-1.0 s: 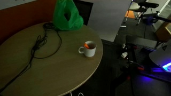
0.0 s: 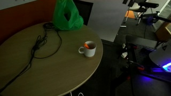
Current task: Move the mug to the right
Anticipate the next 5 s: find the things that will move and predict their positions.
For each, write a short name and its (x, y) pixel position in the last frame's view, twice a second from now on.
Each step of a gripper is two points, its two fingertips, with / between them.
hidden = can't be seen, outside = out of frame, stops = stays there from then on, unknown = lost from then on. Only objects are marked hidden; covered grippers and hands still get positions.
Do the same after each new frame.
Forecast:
white mug with orange item inside: (89, 49) (89, 49) (89, 49) (89, 49) (89, 49) (88, 48) (88, 47) (90, 40) (92, 36) stops
gripper: (124, 3)/(129, 6) (115, 21)/(115, 25) (108, 30)/(104, 35) (102, 37)/(96, 41) (97, 42)/(93, 45) (95, 45)/(94, 46) (93, 44)/(92, 45) (94, 37)/(93, 37) (97, 32)/(97, 32) (97, 33)/(97, 33) (97, 29)/(93, 31)

